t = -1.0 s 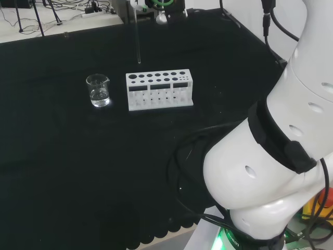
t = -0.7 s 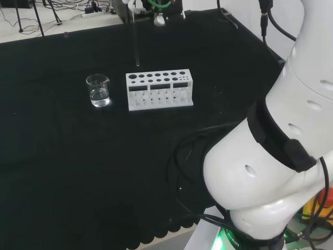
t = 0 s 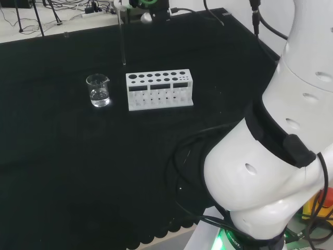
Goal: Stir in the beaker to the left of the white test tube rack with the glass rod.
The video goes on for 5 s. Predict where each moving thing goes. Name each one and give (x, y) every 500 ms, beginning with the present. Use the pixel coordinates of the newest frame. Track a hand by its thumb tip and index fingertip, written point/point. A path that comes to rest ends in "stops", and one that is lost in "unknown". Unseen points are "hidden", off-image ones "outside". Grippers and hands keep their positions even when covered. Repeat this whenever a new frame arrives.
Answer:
glass stirring rod: (121, 33) (107, 36) (99, 39) (92, 44) (92, 52) (92, 65) (90, 69) (93, 68) (95, 67) (91, 67) (94, 68)
five-fingered robot hand: (121, 8)/(117, 5) (106, 10)/(101, 7) (98, 13)/(93, 11) (90, 20)/(85, 17) (90, 29)/(85, 27) (91, 42)/(86, 40) (89, 48)/(83, 45) (92, 46)/(86, 43) (94, 45)/(89, 43) (90, 45)/(84, 43) (93, 46)/(87, 44)

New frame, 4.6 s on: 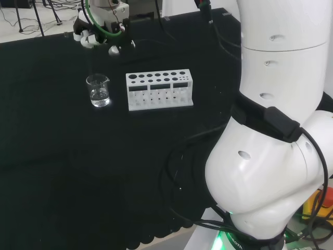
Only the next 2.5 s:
glass stirring rod: (90, 67) (95, 69) (97, 70) (90, 69) (97, 66) (99, 67)
five-fingered robot hand: (89, 45)/(83, 43) (94, 47)/(88, 44) (96, 48)/(91, 46) (90, 48)/(84, 45) (96, 43)/(90, 41) (98, 45)/(92, 42)

